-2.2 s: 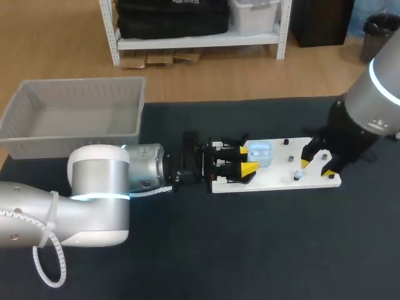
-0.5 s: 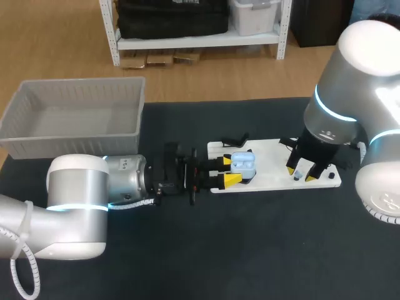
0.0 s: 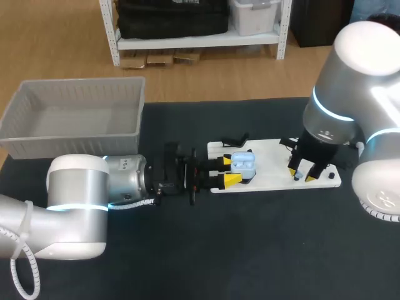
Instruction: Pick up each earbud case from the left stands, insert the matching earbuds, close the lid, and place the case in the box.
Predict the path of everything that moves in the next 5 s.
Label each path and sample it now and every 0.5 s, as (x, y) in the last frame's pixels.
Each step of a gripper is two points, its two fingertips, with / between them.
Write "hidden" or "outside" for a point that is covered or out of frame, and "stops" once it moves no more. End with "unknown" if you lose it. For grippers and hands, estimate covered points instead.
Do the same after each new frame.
light blue earbud: (298, 175) (299, 175) (300, 174) (301, 167) (298, 152) (280, 146) (274, 145) (266, 144) (253, 142) (242, 142) (240, 146)
robot's right gripper: (296, 176)/(307, 180) (297, 177)/(305, 180) (297, 177)/(304, 180) (299, 171)/(306, 173) (298, 154)/(306, 156) (278, 149)/(286, 150) (271, 148)/(279, 148) (266, 147)/(274, 146) (249, 146)/(257, 144) (238, 145)/(246, 144) (238, 149)/(245, 147)

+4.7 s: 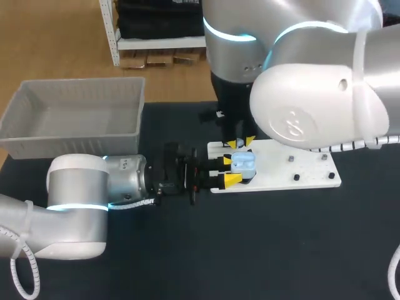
light blue earbud: (239, 143) (240, 148) (239, 154) (239, 156) (239, 158) (239, 159) (239, 159) (239, 159) stops
robot's right gripper: (238, 146)/(245, 144) (237, 150)/(245, 148) (237, 156)/(244, 154) (237, 158)/(245, 157) (237, 160)/(244, 158) (237, 161)/(245, 160) (237, 161)/(245, 159) (236, 161)/(243, 159) (235, 162)/(242, 160) stops

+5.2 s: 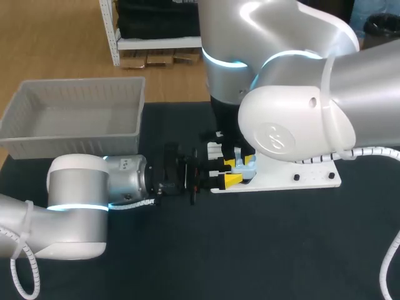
light blue earbud case: (242, 166) (242, 166) (242, 166) (242, 166) (242, 166) (243, 167) (243, 168) (243, 169) (231, 158) (173, 122) (122, 95)
robot's left gripper: (240, 166)/(241, 175) (240, 167)/(241, 175) (240, 166)/(241, 175) (240, 166)/(241, 175) (240, 166)/(241, 175) (240, 166)/(241, 175) (240, 166)/(241, 175) (240, 166)/(241, 175) (233, 158)/(234, 167) (168, 119)/(170, 129) (103, 85)/(107, 92)
robot's right gripper: (237, 165)/(244, 163) (237, 167)/(244, 165) (226, 162)/(247, 158) (239, 142)/(281, 140) (249, 152)/(290, 152) (251, 151)/(293, 152) (251, 149)/(293, 150) (250, 157)/(292, 158) (254, 135)/(295, 141) (262, 137)/(304, 144) (262, 137)/(304, 144)

